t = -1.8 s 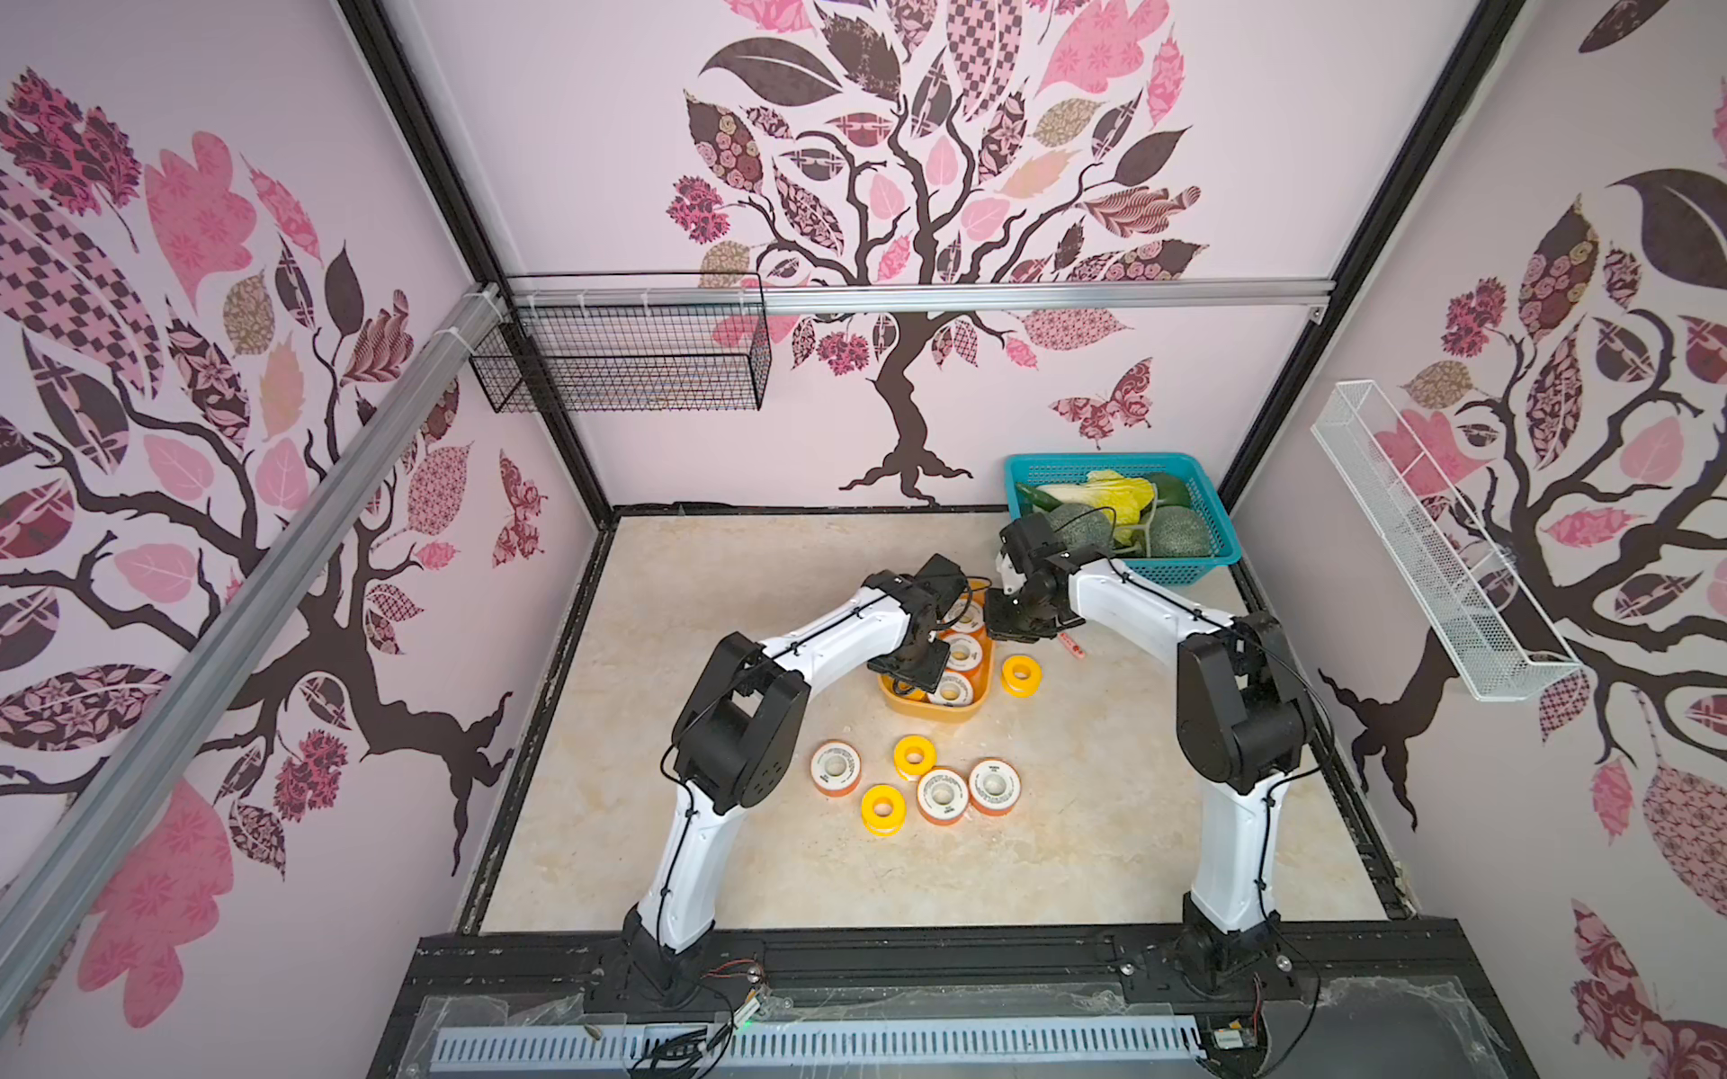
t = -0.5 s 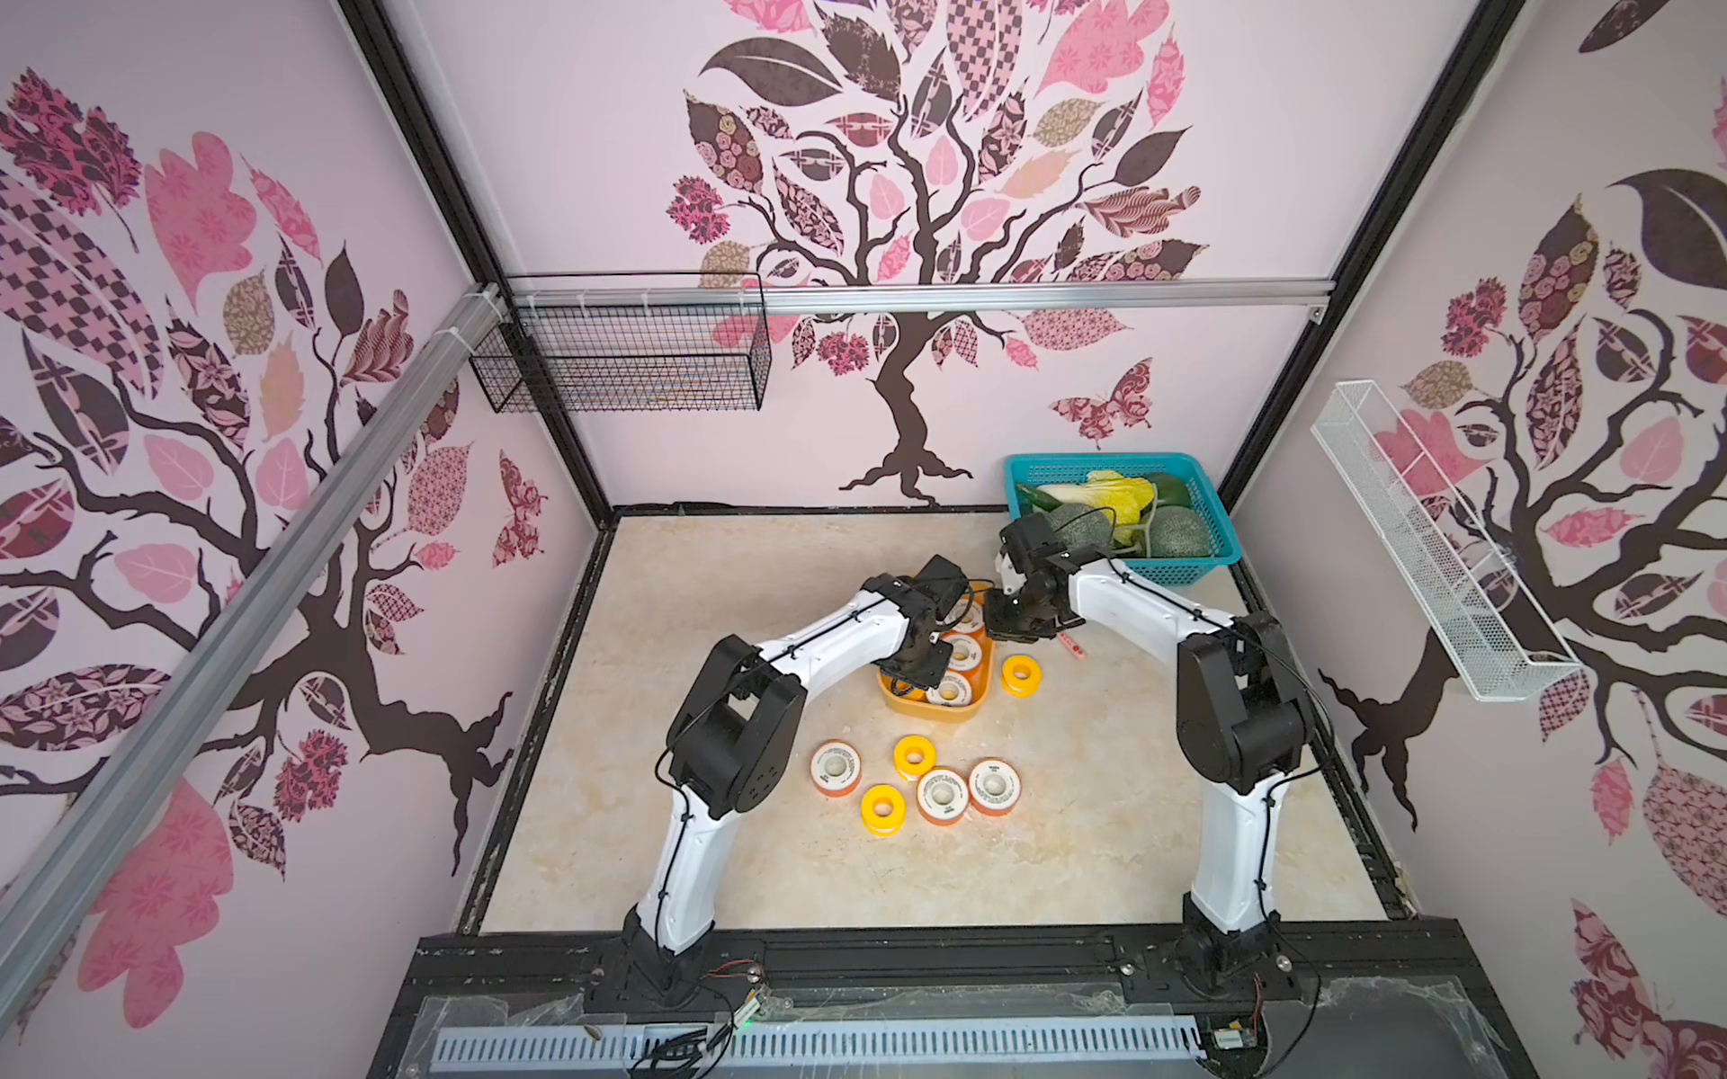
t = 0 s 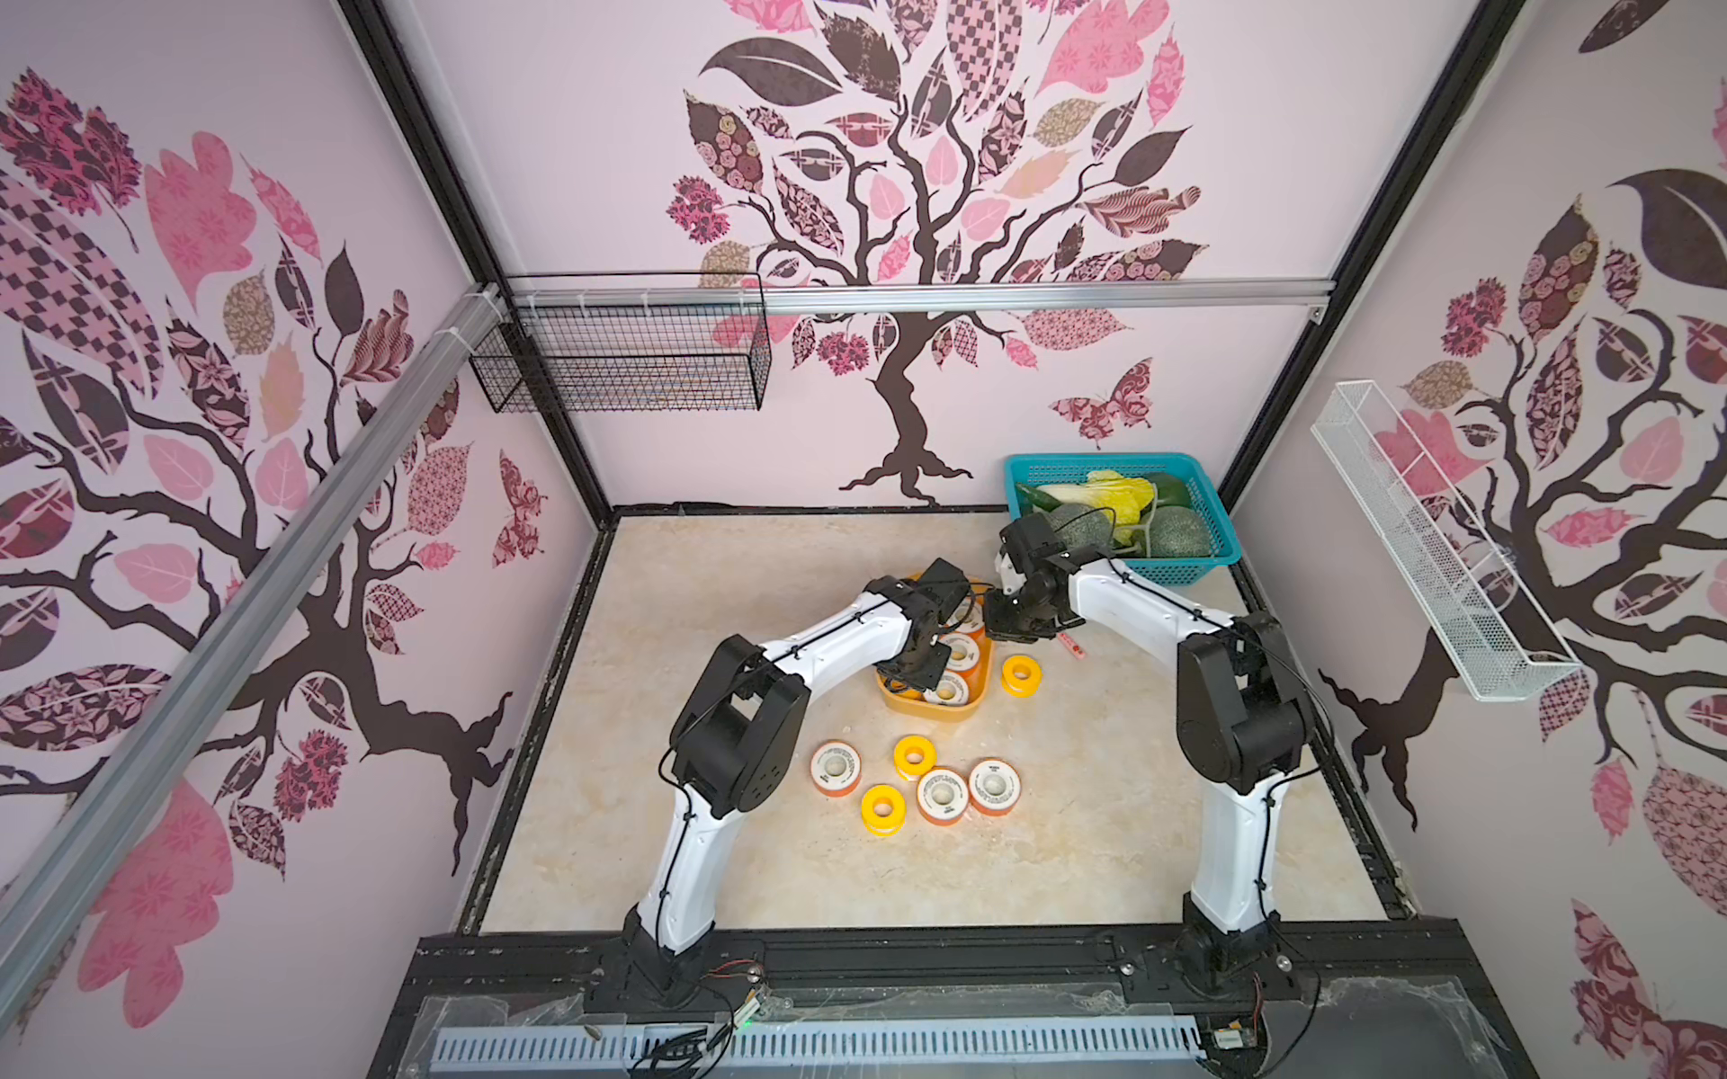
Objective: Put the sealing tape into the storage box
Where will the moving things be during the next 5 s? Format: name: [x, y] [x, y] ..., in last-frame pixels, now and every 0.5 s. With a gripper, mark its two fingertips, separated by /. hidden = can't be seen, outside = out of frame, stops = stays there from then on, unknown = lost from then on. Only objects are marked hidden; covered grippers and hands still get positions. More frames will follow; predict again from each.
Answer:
robot's left gripper: [901, 670]/[918, 677] [896, 673]/[922, 684] [906, 636]/[941, 646] [873, 638]/[909, 645] [806, 637]/[842, 639] [775, 645]/[812, 643] stops
robot's right gripper: [988, 631]/[1000, 633] [988, 631]/[1000, 633] [995, 626]/[1002, 626] [990, 628]/[1007, 629] [1017, 651]/[1041, 650] [1015, 729]/[1049, 721] [988, 793]/[1033, 769] [980, 823]/[1025, 792] [976, 812]/[1022, 782] [974, 800]/[1020, 773] [971, 795]/[1014, 770]

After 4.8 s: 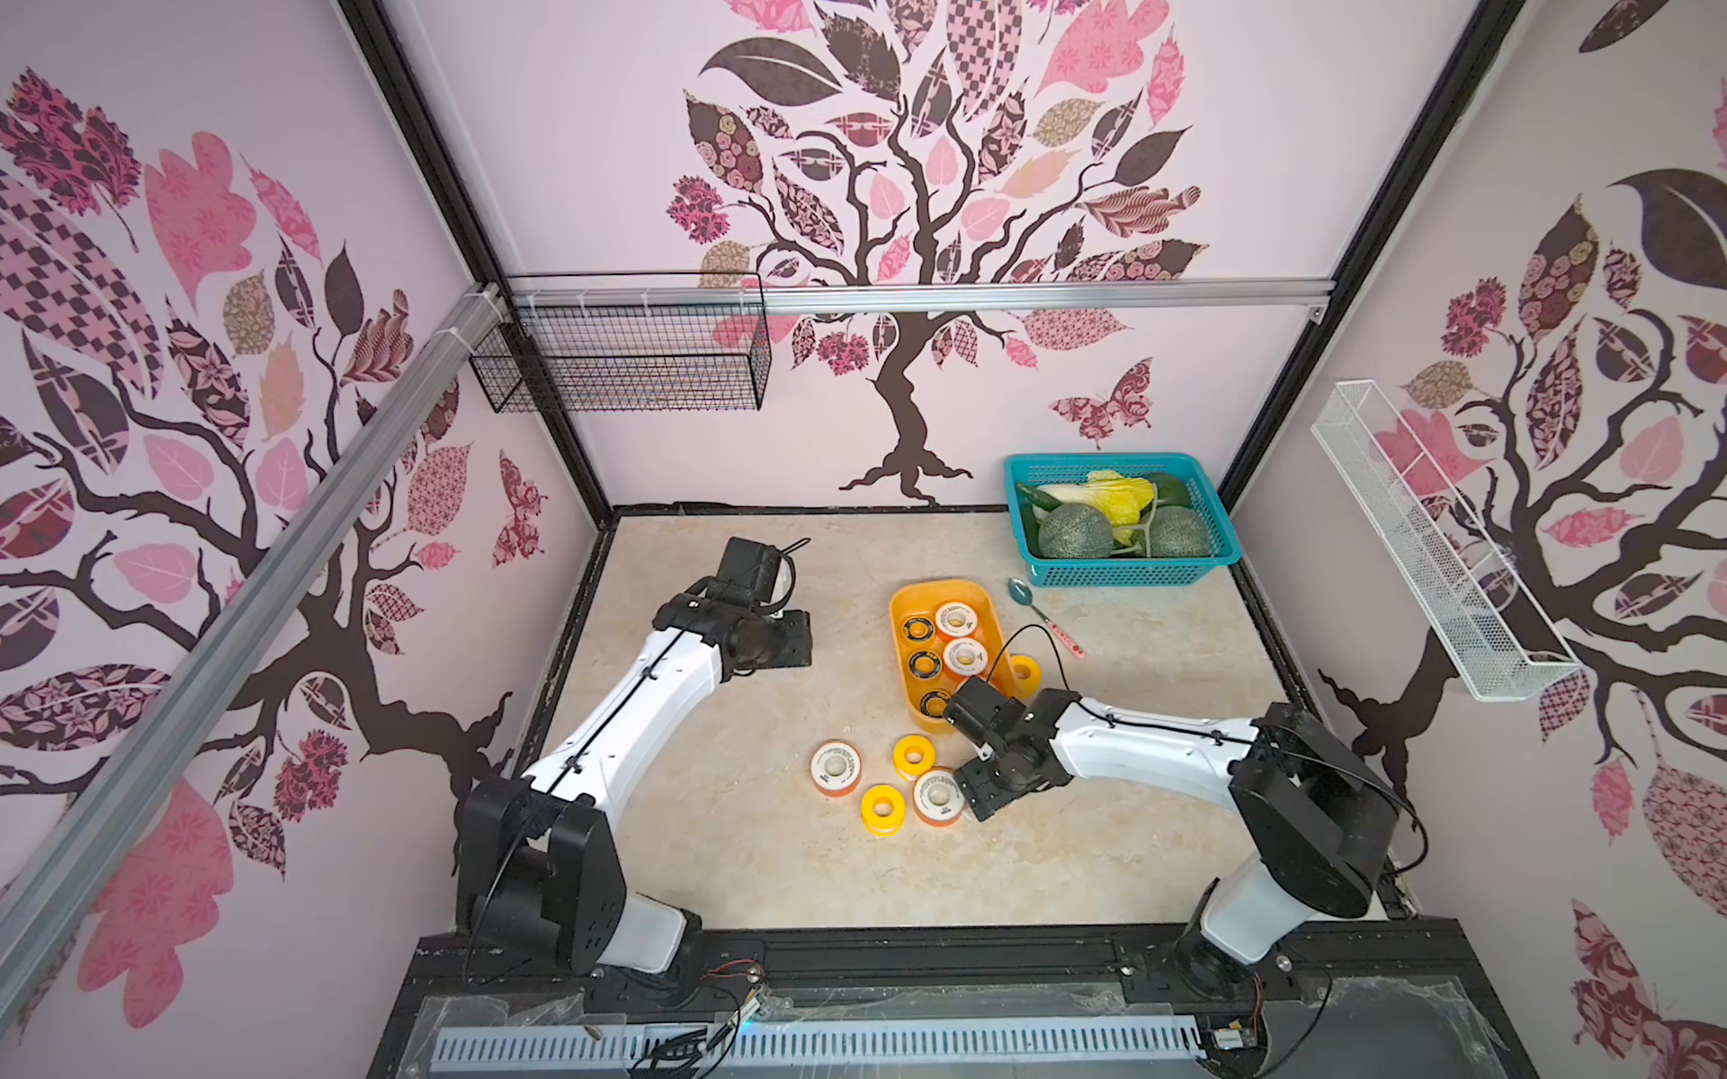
robot's left gripper: [775, 646]/[812, 644] [775, 646]/[812, 644] [792, 657]/[828, 653] [866, 636]/[896, 631] [881, 637]/[900, 634] [889, 646]/[902, 644] stops
robot's right gripper: [972, 799]/[1019, 771] [973, 790]/[1013, 767] [1005, 755]/[1050, 741] [1006, 705]/[1050, 696] [960, 630]/[1002, 622] [941, 603]/[982, 593] stops

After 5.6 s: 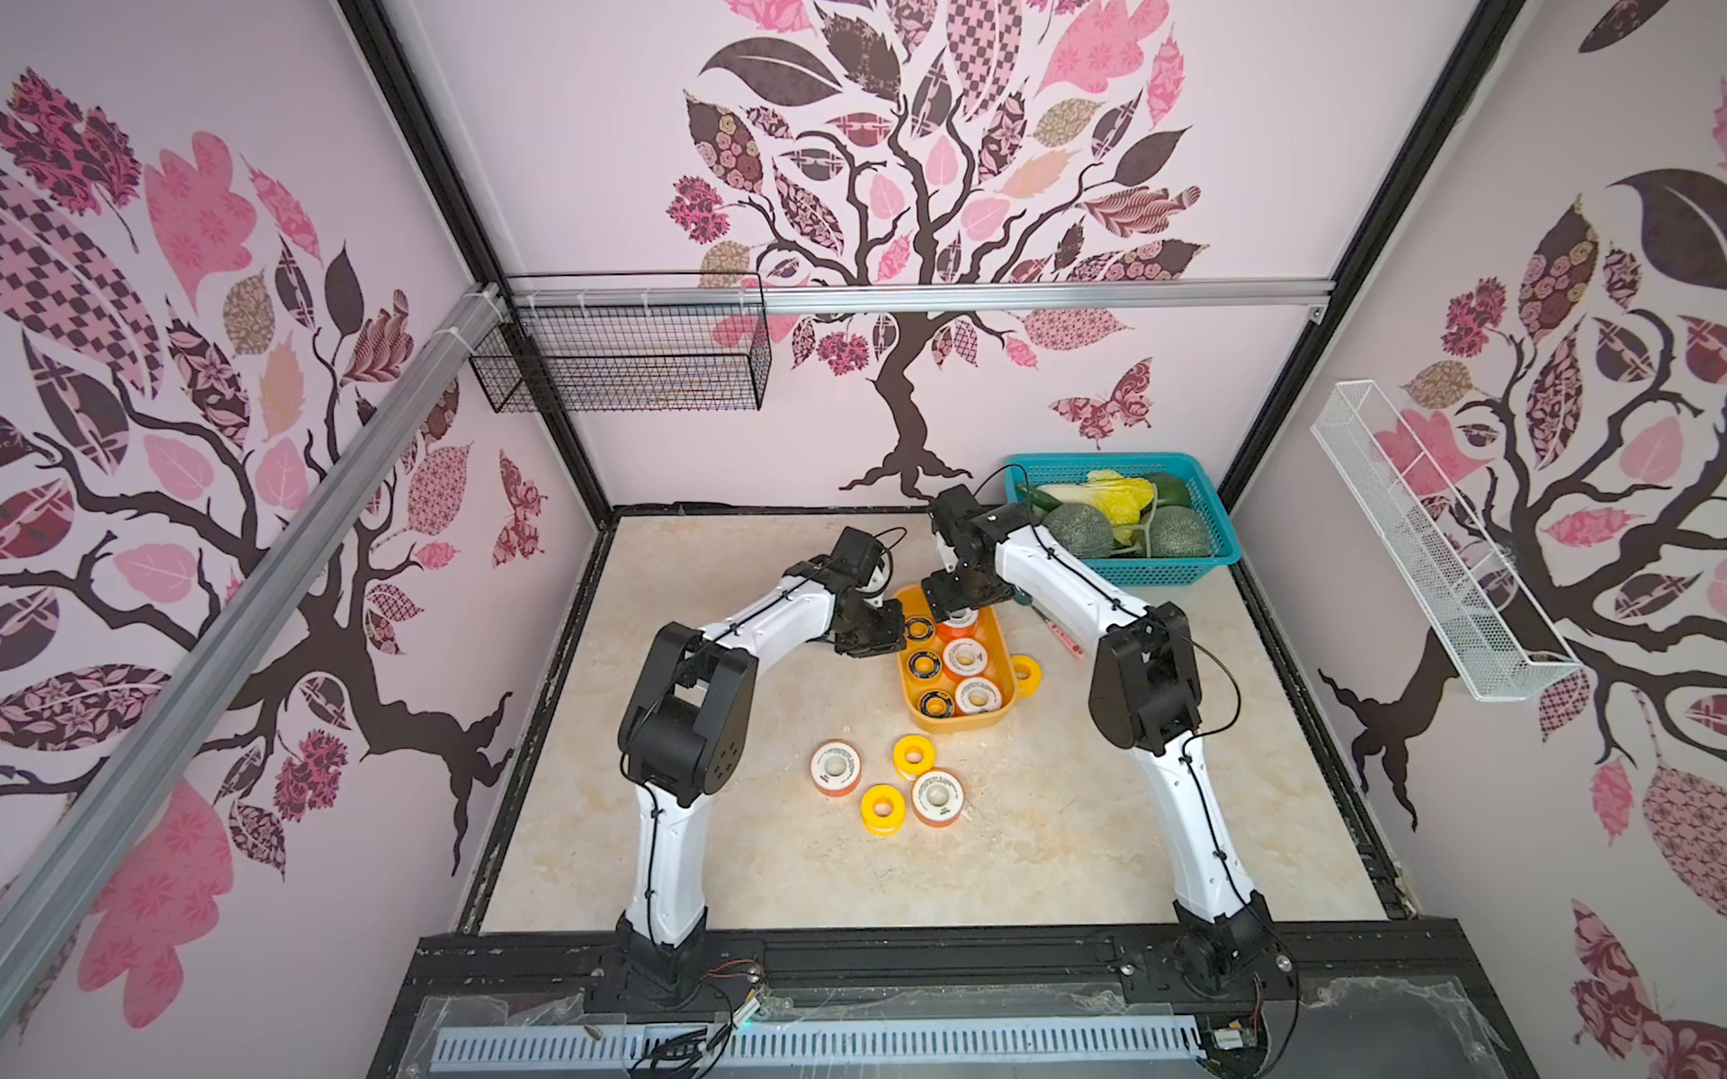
robot's left gripper: [893, 647]/[904, 645] [893, 647]/[904, 645] [893, 647]/[904, 645] [892, 646]/[904, 644] [889, 640]/[905, 638] [856, 637]/[883, 634] [807, 696]/[854, 693] [805, 738]/[864, 746] [808, 758]/[870, 771] stops
robot's right gripper: [938, 611]/[984, 597] [940, 611]/[985, 595] [940, 612]/[985, 595] [941, 609]/[986, 593] [955, 582]/[1002, 573] [992, 603]/[1036, 601] [1006, 659]/[1049, 658] [1006, 678]/[1049, 678] stops

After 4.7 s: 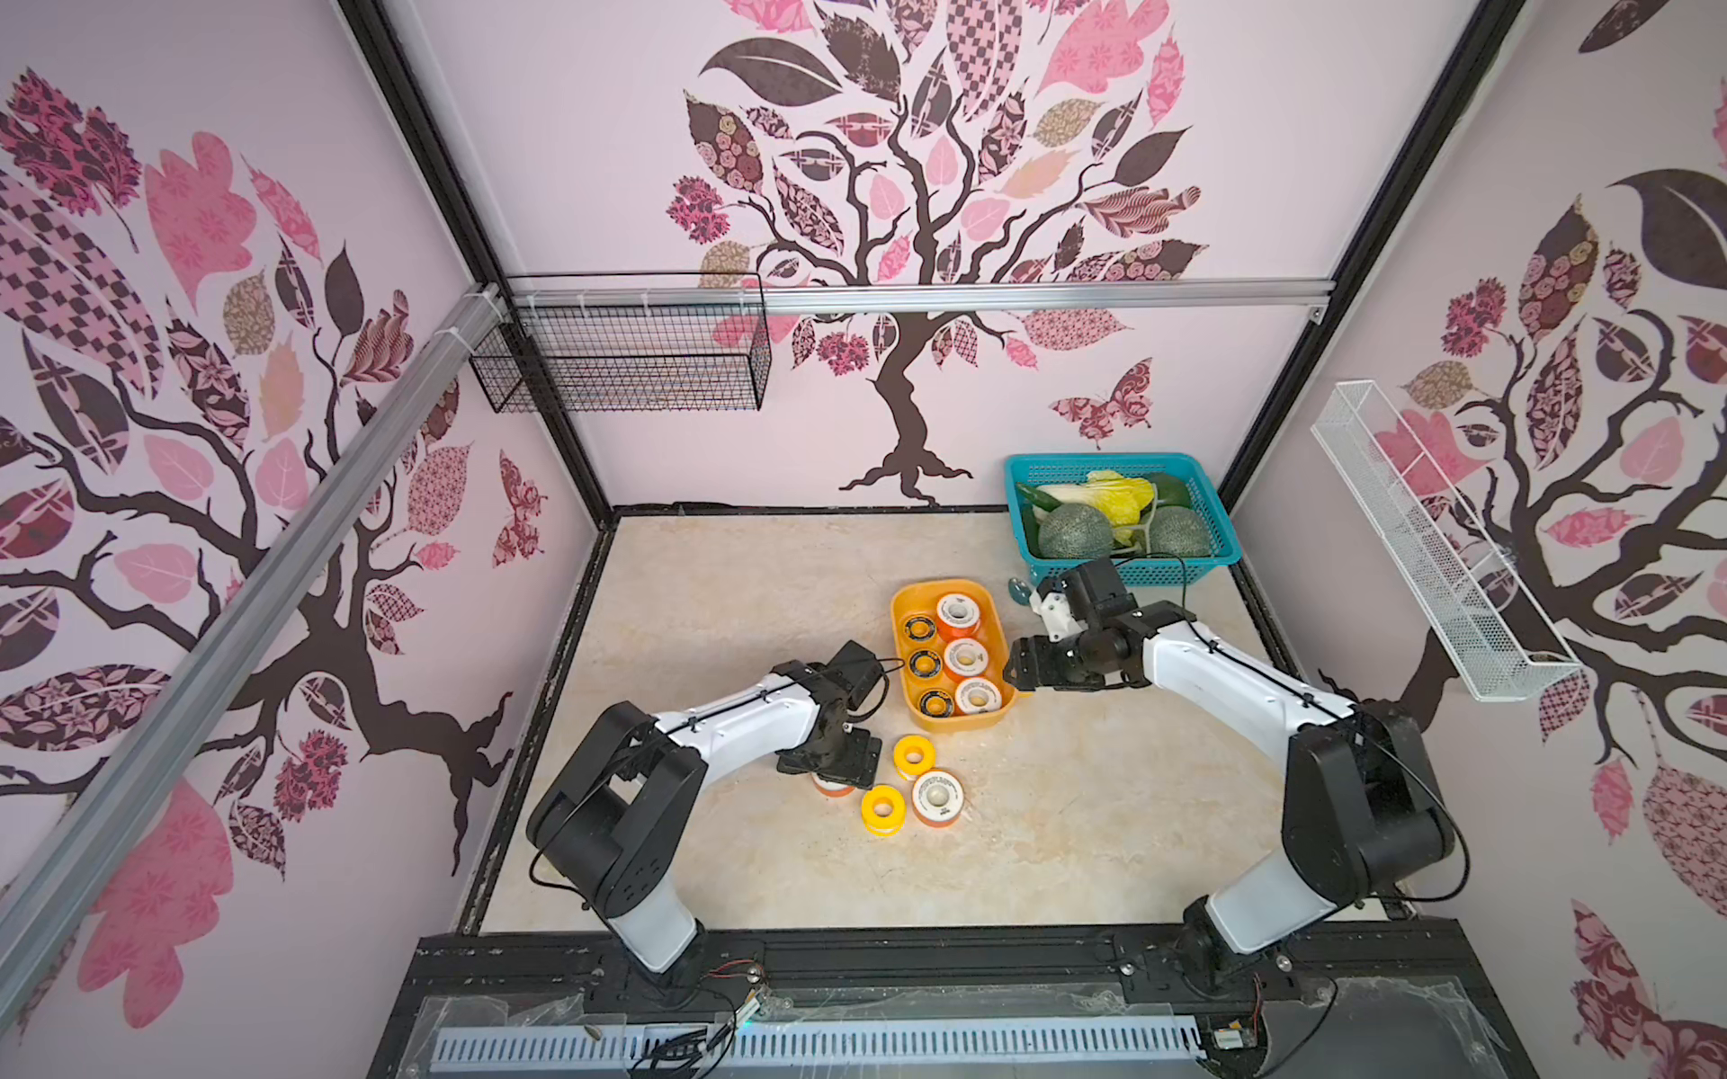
white and orange tape roll: [834, 769] [837, 749] [847, 721] [886, 663] [915, 639] [927, 639] [941, 642] [956, 647] stops
robot's left gripper: [810, 768]/[866, 779] [809, 765]/[857, 775] [820, 720]/[869, 730] [863, 655]/[910, 667] [893, 635]/[938, 646] [905, 647]/[949, 658] [920, 641]/[963, 651] [932, 642]/[975, 651] stops
robot's right gripper: [1005, 675]/[1048, 677] [1003, 676]/[1045, 677] [1001, 663]/[1030, 665] [1001, 647]/[1012, 649] [998, 651]/[1004, 653] stops

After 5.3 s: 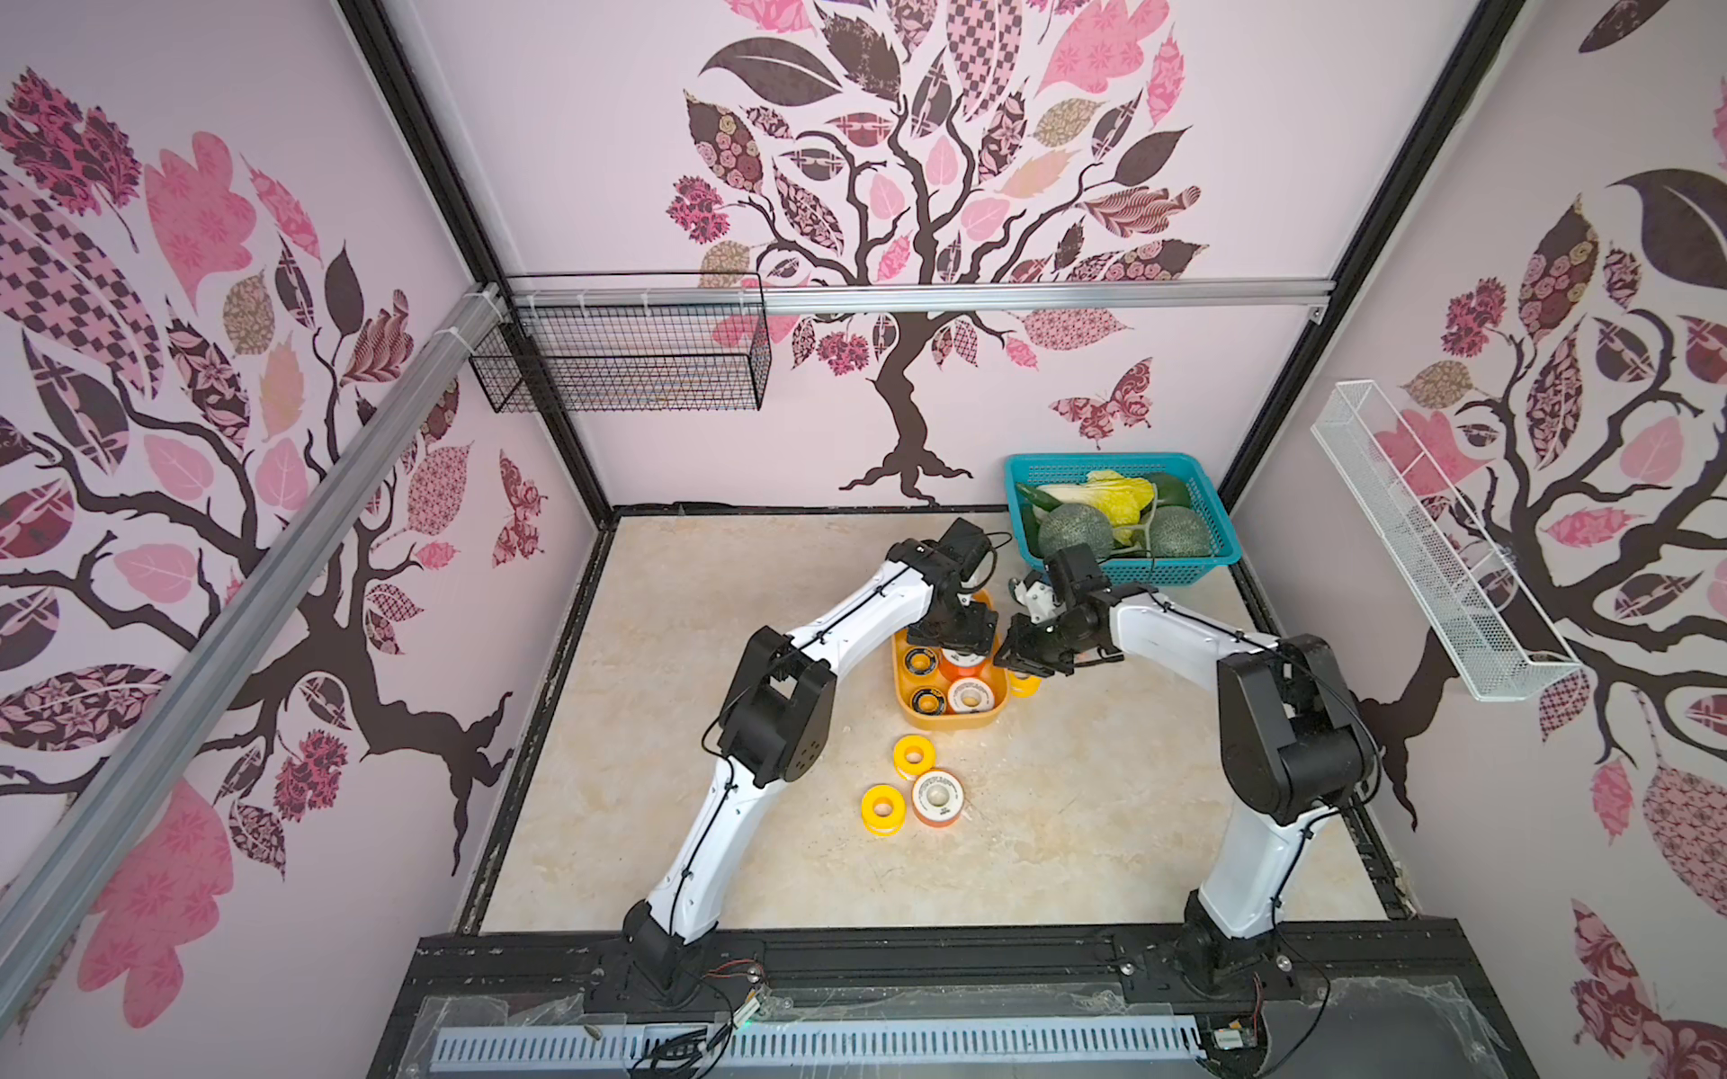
white and orange tape roll: [936, 798] [936, 798] [936, 798] [936, 798] [936, 798] [936, 798] hidden hidden [936, 798] [965, 736] [982, 678]
robot's left gripper: [937, 640]/[985, 648] [919, 607]/[972, 617] [805, 622]/[860, 626] [776, 631]/[834, 638] [772, 630]/[830, 637] [773, 632]/[830, 640] [773, 634]/[831, 642] [772, 634]/[829, 642] [772, 635]/[829, 642] [794, 644]/[847, 649] [873, 650]/[907, 647]
robot's right gripper: [995, 661]/[1005, 665] [1000, 647]/[1024, 654] [1016, 672]/[1044, 676] [1007, 731]/[1043, 726] [972, 799]/[1019, 769] [932, 820]/[981, 776] [918, 823]/[966, 778] [917, 816]/[959, 778] [919, 811]/[958, 780] [941, 748]/[985, 727] [971, 680]/[1015, 668]

